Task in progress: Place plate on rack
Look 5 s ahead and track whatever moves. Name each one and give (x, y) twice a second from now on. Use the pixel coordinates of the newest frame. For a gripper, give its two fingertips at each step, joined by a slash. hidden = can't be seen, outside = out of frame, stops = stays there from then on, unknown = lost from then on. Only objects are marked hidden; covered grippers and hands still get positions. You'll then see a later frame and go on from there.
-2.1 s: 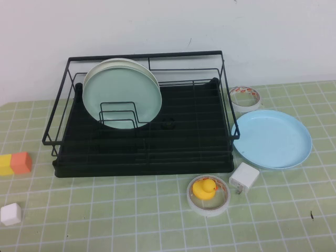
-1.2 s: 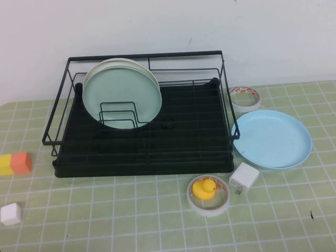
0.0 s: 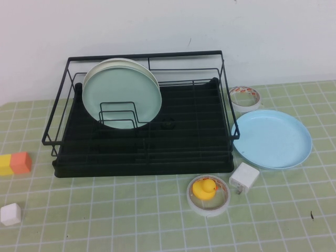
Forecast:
light blue plate: (272, 139) (272, 139) (272, 139) (272, 139) (272, 139) (270, 138) (271, 136) (249, 142) (210, 153) (171, 163) (154, 153)
left gripper: outside outside (40, 180)/(39, 186) (90, 221)/(87, 227) (101, 229)/(98, 235) (104, 226)/(101, 232) (108, 225)/(105, 230) (115, 212)/(112, 218) (125, 192)/(121, 198) (135, 172)/(129, 179) (127, 155)/(122, 162)
right gripper: outside outside outside (307, 158)/(317, 162) (305, 146)/(319, 151) (299, 146)/(312, 151) (301, 145)/(311, 148) (285, 138)/(293, 140) (252, 133)/(259, 136) (218, 128)/(225, 132) (211, 111)/(219, 116)

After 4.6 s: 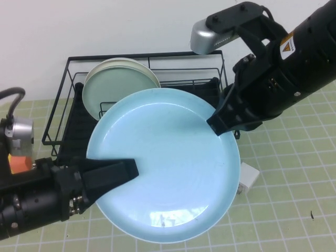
light blue plate: (163, 165) (152, 149) (141, 133) (134, 113) (127, 91) (124, 83) (122, 83) (119, 95) (118, 110) (119, 109) (120, 106)
left gripper: (136, 167)/(131, 175) (125, 152)/(120, 159) (113, 136)/(108, 143) (108, 108)/(106, 117) (104, 77)/(106, 88) (104, 66)/(107, 77) (107, 69)/(107, 77) (110, 81)/(108, 87) (112, 94)/(110, 100) (108, 89)/(105, 98) (89, 65)/(93, 83)
right gripper: (212, 127)/(218, 131) (211, 107)/(219, 112) (210, 88)/(221, 94) (248, 142)/(258, 149) (296, 214)/(304, 221) (316, 243)/(323, 250) (317, 242)/(324, 250) (317, 241)/(324, 250) (317, 241)/(324, 250) (319, 240)/(326, 249) (330, 235)/(335, 244)

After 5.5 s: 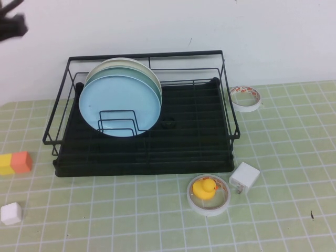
left gripper: (24, 18)/(26, 30) (6, 166)/(8, 176) (12, 235)/(9, 240) outside outside outside outside outside outside outside outside

